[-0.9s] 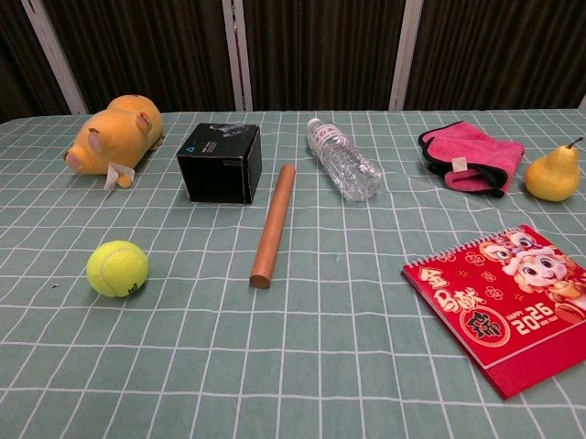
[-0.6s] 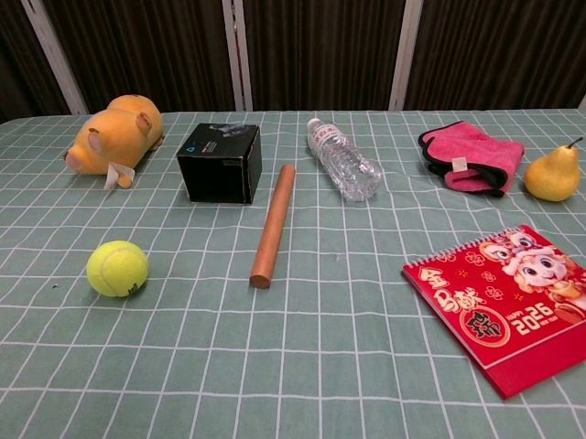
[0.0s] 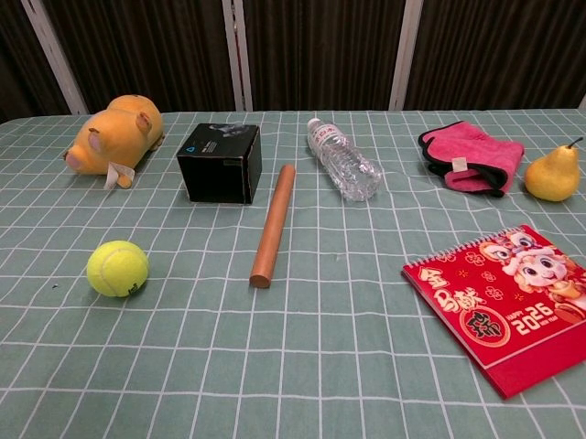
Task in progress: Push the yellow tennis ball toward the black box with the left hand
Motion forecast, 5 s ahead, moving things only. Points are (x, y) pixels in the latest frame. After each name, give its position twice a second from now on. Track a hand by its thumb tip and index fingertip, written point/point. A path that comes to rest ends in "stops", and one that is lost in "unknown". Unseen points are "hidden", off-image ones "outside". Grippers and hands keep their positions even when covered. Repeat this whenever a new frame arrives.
yellow tennis ball: (117, 269) (117, 269) (117, 269) (117, 269) (121, 266) (134, 250) (138, 245) (150, 236) (162, 222) (167, 210) (175, 202)
left robot hand: outside (63, 380)/(82, 351) (74, 373)/(80, 349) (69, 354)/(70, 334) (92, 339)/(97, 317) (107, 324)/(120, 301) (115, 311)/(129, 284) (125, 297)/(139, 272) (137, 286)/(151, 262) (147, 271)/(160, 247) (155, 262)/(168, 239)

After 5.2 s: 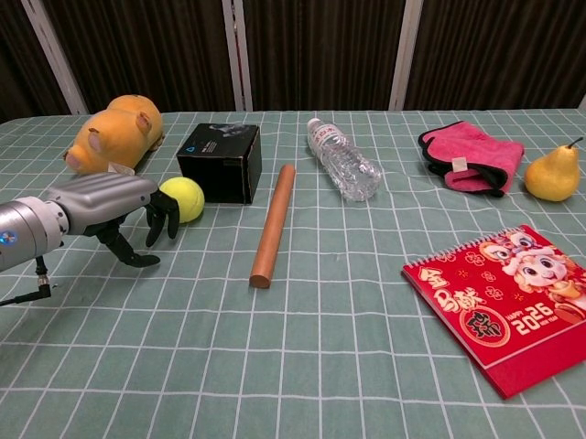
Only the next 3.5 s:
yellow tennis ball: (179, 200) (190, 198) (215, 186) (228, 178) (232, 170) stops
black box: (221, 162) (221, 162) (221, 162) (228, 159) stops
left robot hand: (158, 260)/(171, 238) (162, 256)/(175, 234) (168, 252)/(196, 213) (177, 249)/(213, 192) (182, 239)/(216, 176) (189, 238)/(221, 171) (71, 260)/(122, 155) outside

